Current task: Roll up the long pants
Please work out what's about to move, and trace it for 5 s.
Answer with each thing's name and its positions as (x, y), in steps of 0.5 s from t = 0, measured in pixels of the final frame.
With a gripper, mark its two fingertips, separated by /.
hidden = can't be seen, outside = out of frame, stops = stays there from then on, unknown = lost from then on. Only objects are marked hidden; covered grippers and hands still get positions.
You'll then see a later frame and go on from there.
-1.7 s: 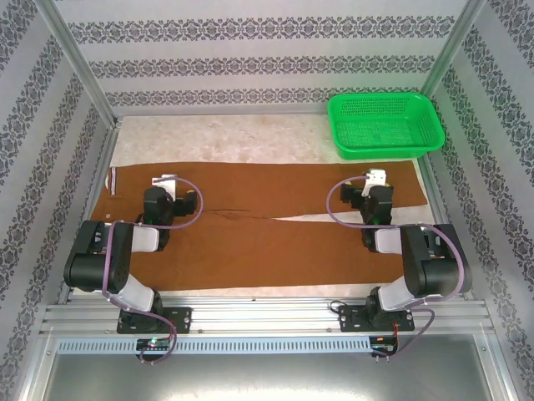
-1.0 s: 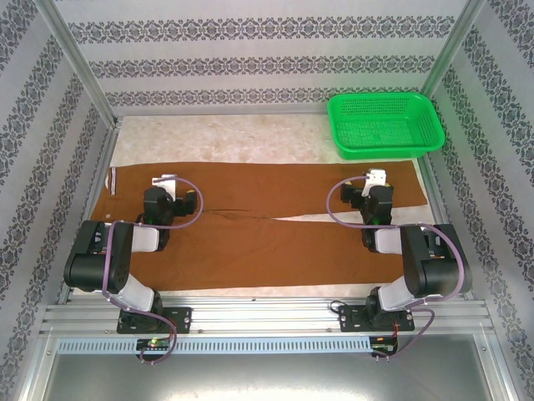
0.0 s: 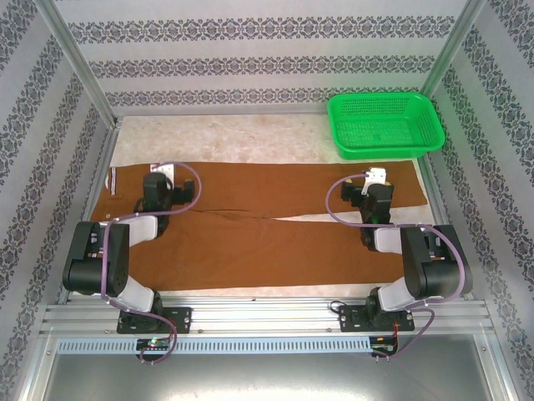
robot's left gripper: (159, 182)/(187, 182) (156, 178)/(184, 175) (153, 166)/(180, 161) (167, 166)/(193, 162) (161, 164)/(188, 157) (120, 155)/(145, 143) (117, 179)/(139, 164) (106, 177)/(125, 160) (117, 169)/(124, 162) (118, 176)/(119, 175) (119, 169)/(119, 169)
robot's right gripper: (350, 180)/(379, 183) (355, 160)/(384, 164) (369, 154)/(392, 168) (382, 163)/(404, 181) (385, 162)/(410, 178) (371, 171)/(397, 185) (369, 172)/(394, 187) (368, 175)/(393, 188) (367, 176)/(392, 190) (368, 171)/(392, 185) (398, 176)/(418, 195)

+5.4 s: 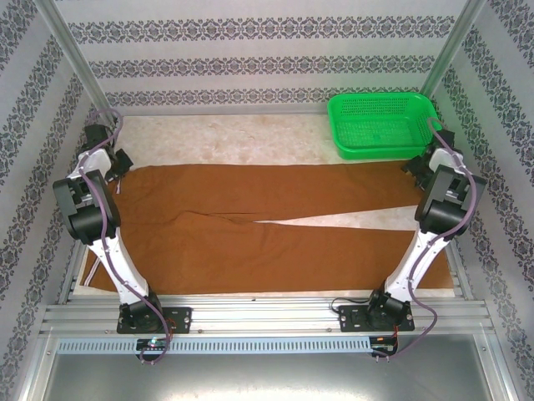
brown long pants: (258, 230) (258, 230) (252, 225) (238, 209) stops
robot's left gripper: (122, 170)/(122, 169) (123, 169)/(123, 169) (115, 155)/(115, 155) (102, 129)/(103, 129) (109, 147)/(110, 147) (113, 152)/(114, 151) (114, 151)/(114, 151) (116, 153)/(117, 152) (118, 154)/(119, 153) (120, 153)/(120, 152) (122, 150)/(122, 150)
robot's right gripper: (410, 175)/(427, 194) (417, 175)/(417, 175) (425, 178)/(425, 179) (442, 139)/(443, 140) (399, 169)/(408, 181) (406, 168)/(418, 180) (399, 169)/(413, 181) (402, 171)/(409, 176) (392, 173)/(411, 187) (401, 182)/(404, 184) (404, 179)/(405, 179)

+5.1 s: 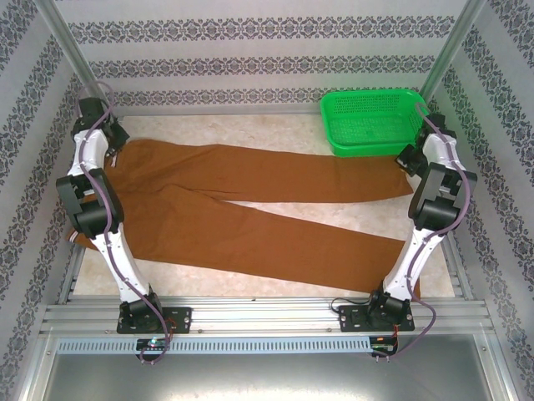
brown long pants: (239, 211) (238, 203) (239, 200) (245, 213) (250, 232) (246, 236) (244, 236) (244, 236) (244, 236) (244, 234) (246, 227)
robot's left gripper: (118, 143)/(118, 143) (100, 131)/(101, 131) (84, 136)/(84, 136) (74, 163)/(75, 163) (79, 196)/(79, 195) (65, 209)/(67, 200) (59, 211)/(60, 197) (93, 155)/(93, 155) (189, 193)/(189, 193) (204, 218)/(204, 218) (205, 221)/(205, 221)
robot's right gripper: (406, 172)/(407, 172) (420, 149)/(420, 149) (419, 163)/(420, 163) (438, 173)/(439, 174) (441, 214)/(441, 215) (435, 228)/(438, 239) (438, 220)/(444, 244) (368, 178)/(369, 178) (338, 219)/(339, 219) (343, 233)/(344, 233) (350, 218)/(351, 219)

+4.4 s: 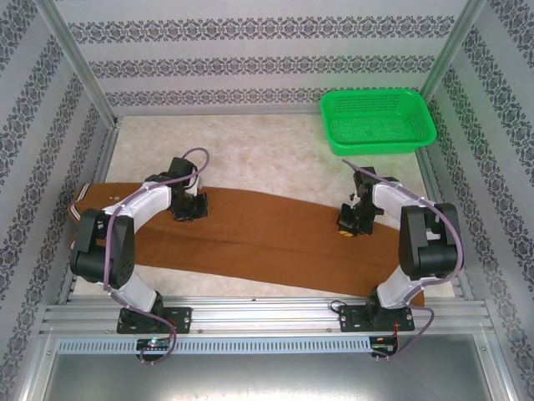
brown long pants: (244, 236) (246, 229) (248, 222) (249, 221) (249, 221) (249, 219) stops
robot's left gripper: (204, 215)/(204, 215) (204, 222)/(204, 222) (212, 210)/(212, 210) (175, 190)/(192, 184) (113, 209)/(124, 195) (114, 183)/(115, 182) (112, 184)/(113, 183) (114, 184)/(115, 184) (118, 185)/(119, 184) stops
robot's right gripper: (343, 233)/(343, 233) (347, 225)/(347, 225) (372, 195)/(372, 195) (378, 185)/(393, 195) (370, 202)/(385, 213) (393, 213)/(407, 226) (396, 223)/(409, 237) (386, 228)/(401, 242) (388, 233)/(393, 238) (390, 225)/(401, 234) (391, 227)/(401, 235)

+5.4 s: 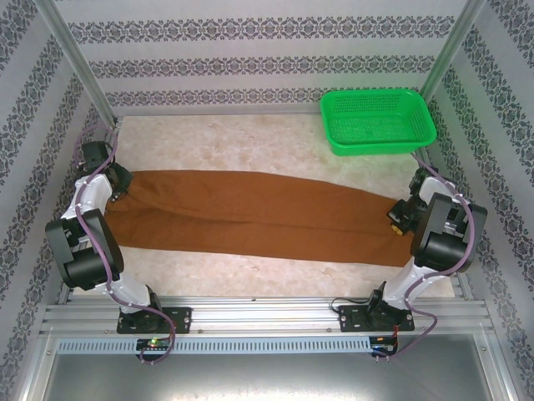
robot's left gripper: (121, 184)/(122, 184) (122, 179)/(122, 178) (110, 179)/(111, 178) (106, 202)/(110, 198) (83, 198)/(91, 188) (137, 203)/(137, 203) (147, 224)/(148, 224) (143, 213)/(156, 203) (103, 230)/(111, 217) (114, 232)/(114, 232) (97, 217)/(97, 216)
robot's right gripper: (398, 231)/(398, 231) (414, 192)/(415, 192) (417, 207)/(417, 207) (405, 229)/(411, 235) (399, 212)/(411, 225) (372, 218)/(373, 219) (372, 217)/(372, 218) (389, 202)/(389, 203) (322, 206)/(322, 206) (322, 219)/(322, 219) (344, 217)/(344, 217)

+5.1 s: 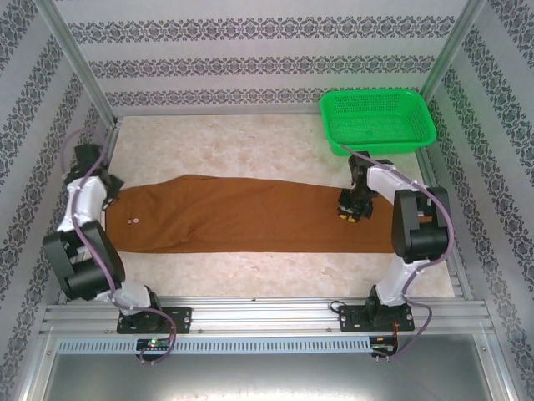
brown long pants: (254, 217) (254, 217) (251, 217) (245, 217) (240, 217) (241, 217) (241, 217) (242, 217) (242, 220) (242, 224) (242, 228)
robot's left gripper: (107, 197)/(108, 196) (190, 204)/(190, 204) (167, 216)/(167, 216) (139, 213)/(139, 213) (139, 213)/(140, 213) (140, 213)/(140, 213) (141, 214)/(143, 211) (142, 213)/(144, 210) (138, 215)/(140, 212) (129, 217)/(131, 215) (126, 215)/(128, 212)
robot's right gripper: (344, 217)/(348, 219) (340, 217)/(344, 219) (358, 225)/(364, 227) (392, 226)/(405, 238) (397, 237)/(400, 239) (415, 224)/(415, 224) (377, 235)/(389, 245) (383, 236)/(383, 236) (404, 226)/(405, 226) (410, 243)/(411, 243) (388, 231)/(401, 239)

